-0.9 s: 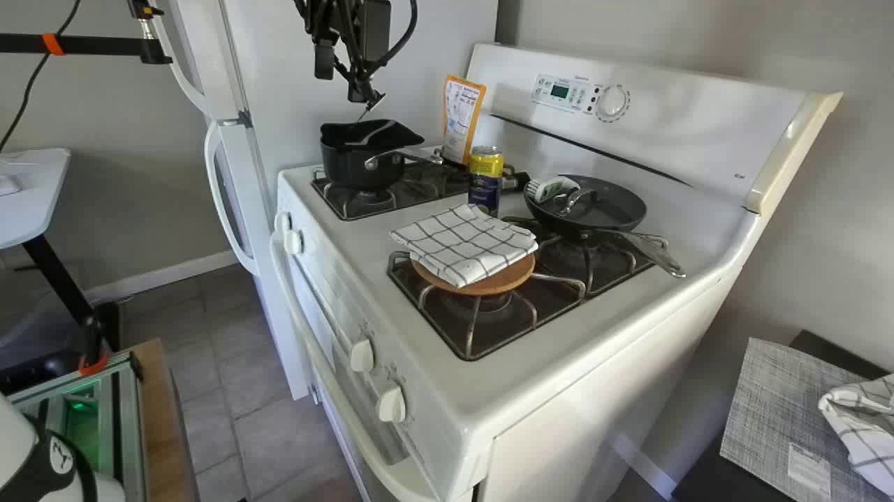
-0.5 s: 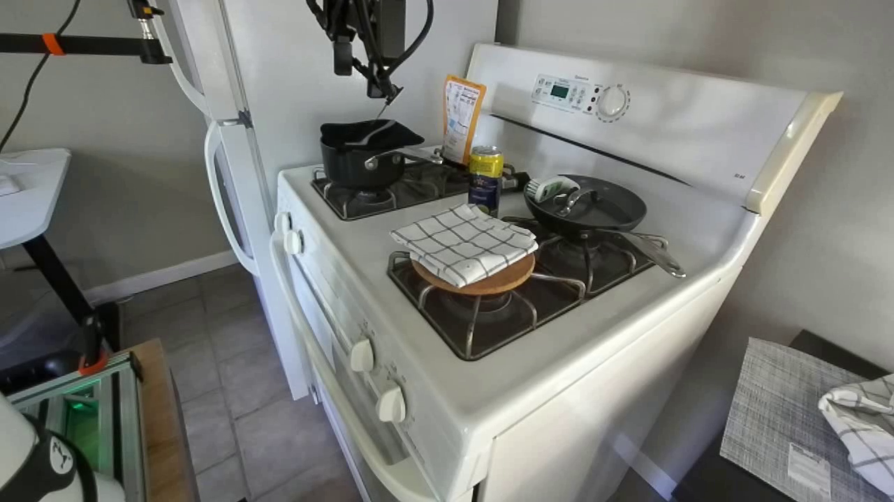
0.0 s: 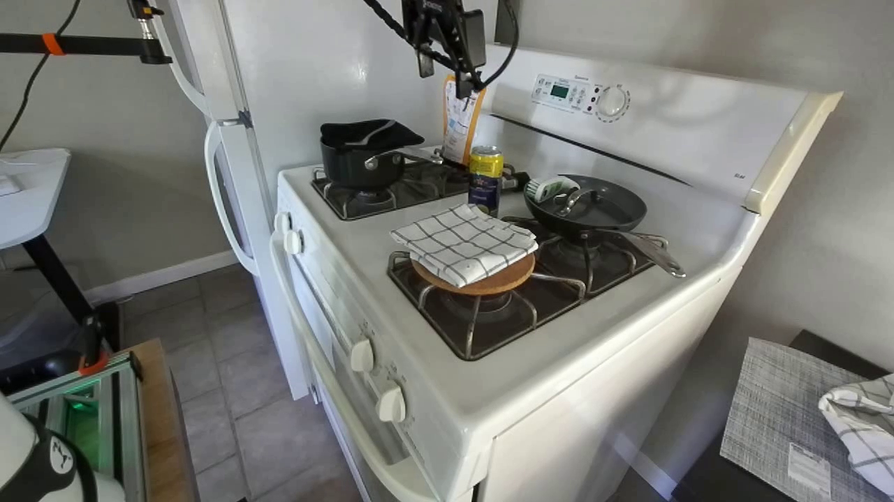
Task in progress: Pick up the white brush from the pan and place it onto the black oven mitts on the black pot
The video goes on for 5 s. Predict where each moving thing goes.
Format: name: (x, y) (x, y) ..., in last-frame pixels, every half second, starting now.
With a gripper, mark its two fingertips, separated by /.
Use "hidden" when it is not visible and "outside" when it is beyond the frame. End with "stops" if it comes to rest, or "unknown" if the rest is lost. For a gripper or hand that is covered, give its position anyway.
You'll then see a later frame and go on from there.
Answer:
white brush with green bristles: (553, 188) (553, 188) (553, 188) (553, 188) (553, 188) (553, 188) (555, 184) (565, 155) (508, 64) (460, 1) (426, 4)
gripper: (462, 97)/(427, 78) (545, 124)/(501, 110) (589, 129)/(540, 115) (574, 143)/(532, 128) (560, 171)/(528, 158) (556, 189)/(526, 176) (547, 190)/(534, 184) (561, 159)/(548, 154) (519, 53)/(503, 48) outside outside

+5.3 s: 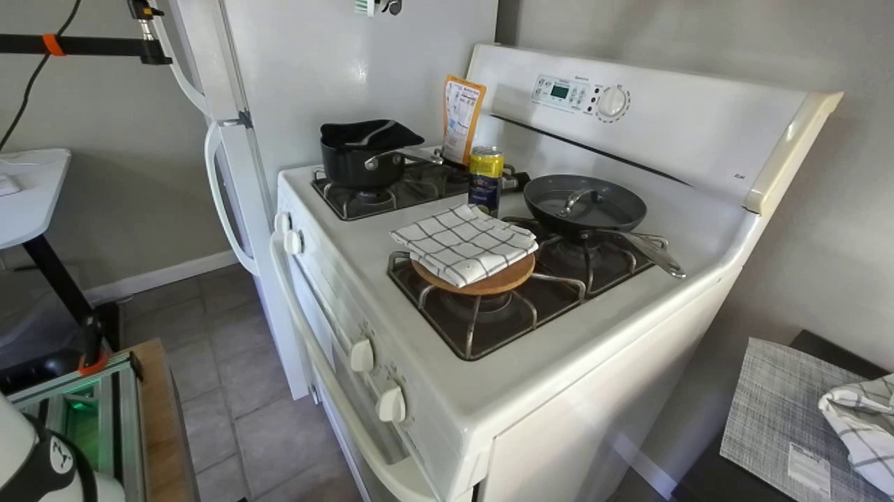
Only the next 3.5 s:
white brush with green bristles: (376, 6) (370, 31) (359, 39) (340, 75) (340, 100) (341, 115) (343, 126) (345, 132)
gripper: (378, 1)/outside (373, 30)/(356, 31) (362, 37)/(345, 38) (337, 76)/(320, 77) (347, 100)/(331, 102) (344, 116)/(329, 118) (346, 119)/(331, 121) (358, 115)/(326, 118)

